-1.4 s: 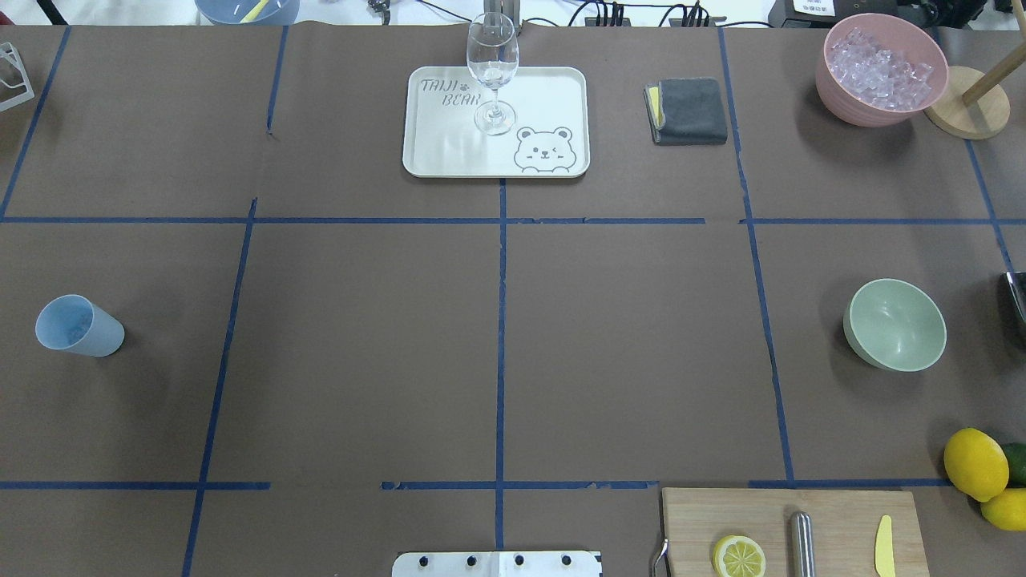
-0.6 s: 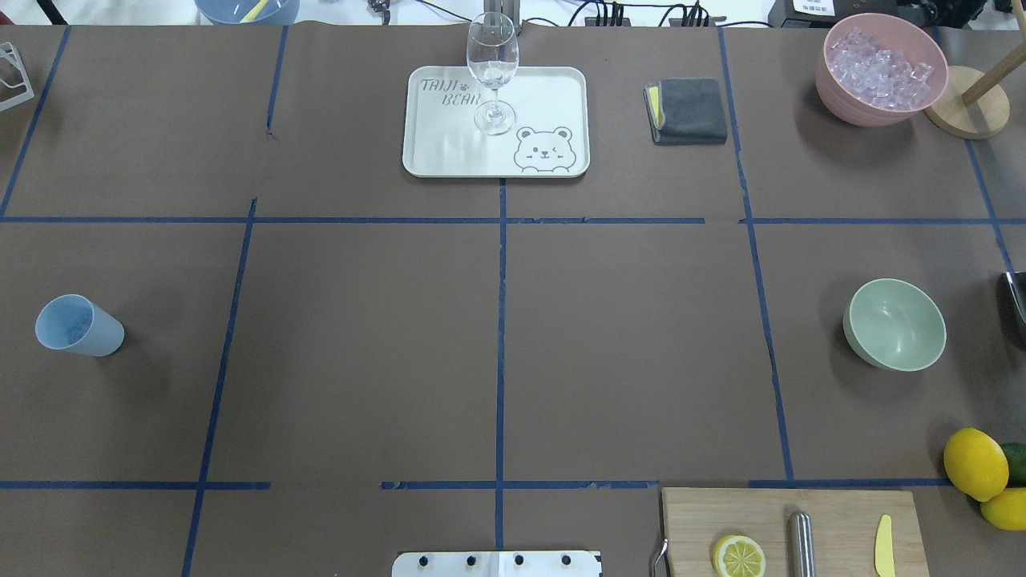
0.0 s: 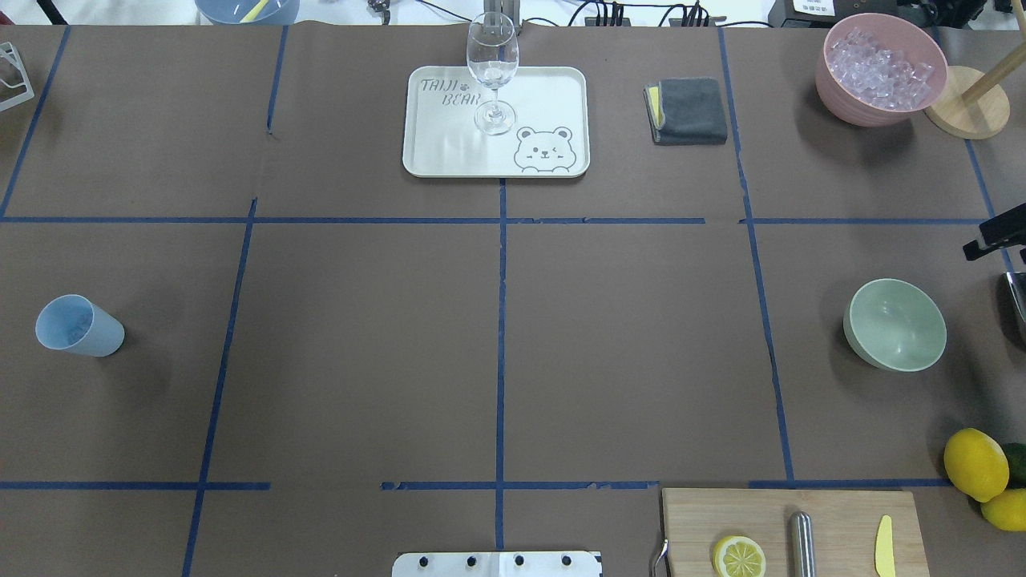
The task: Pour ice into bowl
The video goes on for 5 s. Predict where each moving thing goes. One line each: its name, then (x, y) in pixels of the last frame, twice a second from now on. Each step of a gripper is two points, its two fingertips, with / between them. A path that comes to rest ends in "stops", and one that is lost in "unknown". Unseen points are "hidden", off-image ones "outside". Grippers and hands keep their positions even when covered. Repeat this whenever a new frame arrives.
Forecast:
pale green bowl: (895, 325) (895, 325) (895, 325) (802, 310) (673, 288) (523, 285) (429, 310) (411, 327) stops
robot's left gripper: outside outside outside outside outside outside outside outside/(22, 185) outside/(17, 230) outside outside/(46, 328)
robot's right gripper: (971, 255)/(1024, 258) (909, 301)/(963, 303) (911, 332)/(948, 331) (914, 322)/(916, 322) (788, 288)/(790, 289) (559, 307)/(561, 308) (456, 325)/(458, 326) (443, 342)/(459, 350) (473, 233)/(527, 270) (526, 209)/(585, 254) (531, 205)/(589, 250)

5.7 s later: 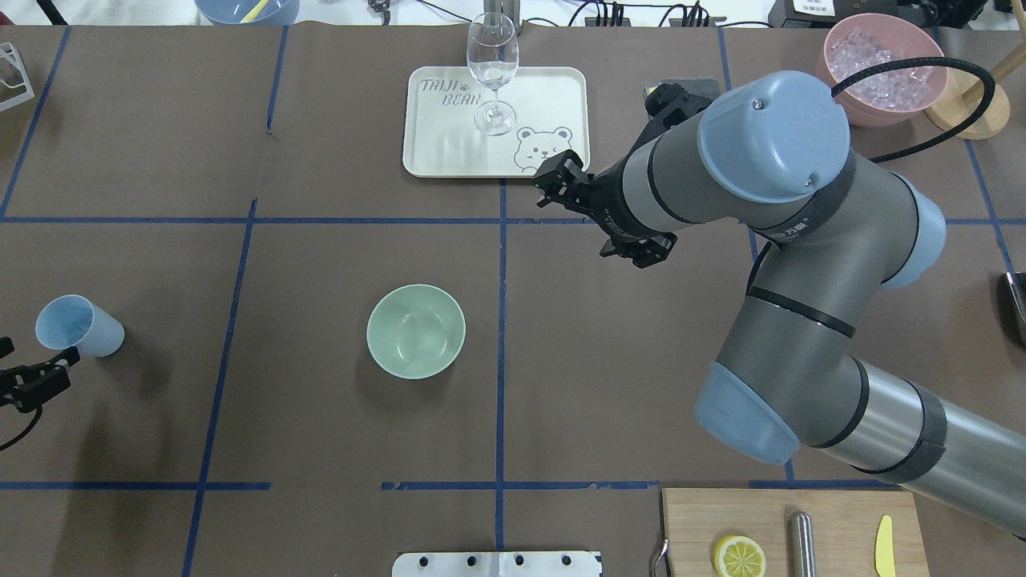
light blue cup: (79, 325) (79, 325) (79, 325) (78, 322) (77, 317) (79, 312) (108, 305) (155, 300) (240, 311) (325, 322) (332, 321)
robot's left gripper: (12, 349)/(75, 357) (33, 348)/(95, 354) (51, 336)/(113, 340) (52, 321)/(114, 323) (57, 306)/(118, 306) (69, 300)/(113, 300) (117, 286)/(162, 298) (226, 265)/(272, 292) (314, 282)/(353, 313) (330, 290)/(359, 323) (336, 284)/(347, 313)
robot's right gripper: (549, 203)/(606, 248) (568, 209)/(625, 255) (575, 210)/(633, 257) (573, 208)/(632, 255) (574, 209)/(633, 256) (573, 208)/(632, 256) (573, 208)/(632, 256) (594, 199)/(653, 249) (629, 195)/(685, 246) (642, 195)/(701, 238) (654, 184)/(715, 220)

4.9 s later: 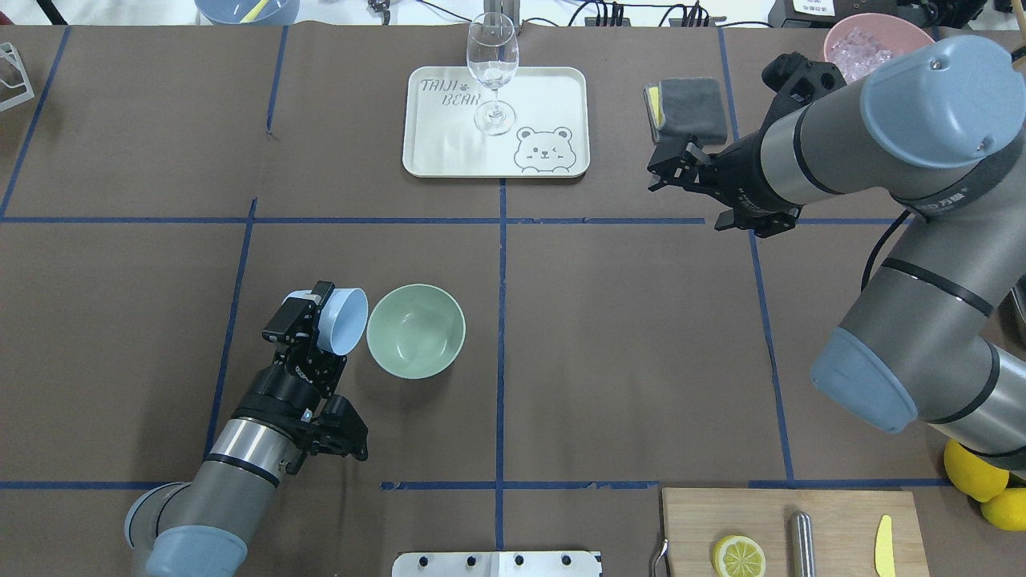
light blue cup: (330, 321) (337, 321) (345, 314) (347, 309) (345, 306) (339, 309) (284, 317) (204, 303) (124, 289) (90, 288) (74, 293)
robot's left gripper: (330, 281)/(347, 311) (358, 287)/(353, 312) (369, 281)/(350, 300) (368, 274)/(355, 296) (351, 268)/(363, 296) (326, 277)/(357, 306) (270, 290)/(311, 314) (177, 277)/(223, 294) (98, 273)/(148, 279) (68, 276)/(113, 271) (44, 277)/(90, 270)

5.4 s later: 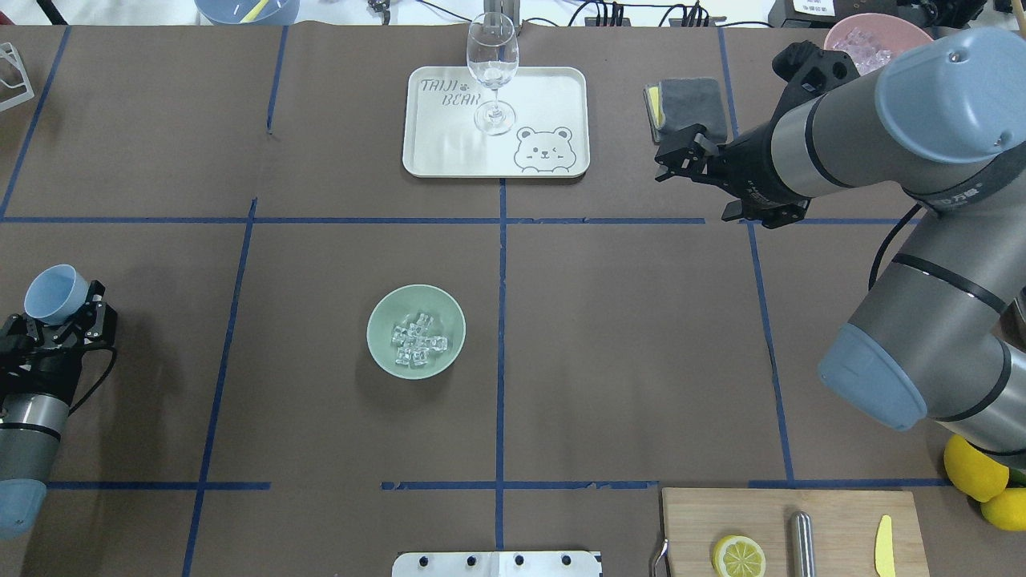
light blue cup: (61, 297) (66, 302) (71, 308) (66, 319) stops
robot's left gripper: (50, 288)/(95, 282) (55, 293)/(100, 288) (54, 302)/(112, 296) (41, 323)/(105, 319) (45, 345)/(108, 349) (15, 386)/(72, 409) outside outside outside outside outside
robot's right gripper: (660, 176)/(721, 212) (659, 175)/(720, 211) (659, 174)/(720, 211) (657, 174)/(718, 211) (656, 174)/(717, 211) (654, 176)/(716, 213) (609, 208)/(670, 247) (515, 268)/(577, 302) (456, 305)/(513, 335) (445, 328)/(500, 353) (444, 343)/(480, 358)

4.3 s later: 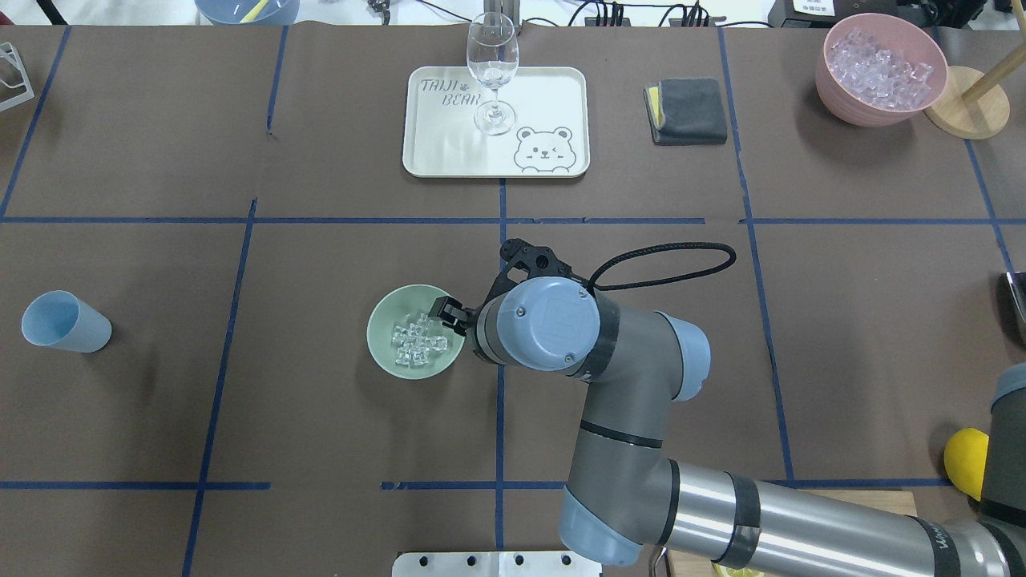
pale green bowl: (415, 332) (415, 332) (411, 327) (432, 301) (646, 253) (811, 292) (847, 307) (861, 318) stops
clear ice cubes: (418, 340) (418, 340) (414, 338) (431, 317) (638, 272) (801, 306) (835, 319) (847, 329) stops
robot's left gripper: outside outside outside outside outside/(2, 174) outside outside outside outside outside outside
robot's right gripper: (451, 321)/(506, 348) (441, 336)/(493, 360) (450, 348)/(460, 352) (484, 308)/(487, 309) (671, 270)/(674, 271) (848, 293)/(851, 293) (890, 318)/(893, 318) (896, 325)/(899, 325) (901, 305)/(932, 309) (950, 259)/(1002, 268) outside

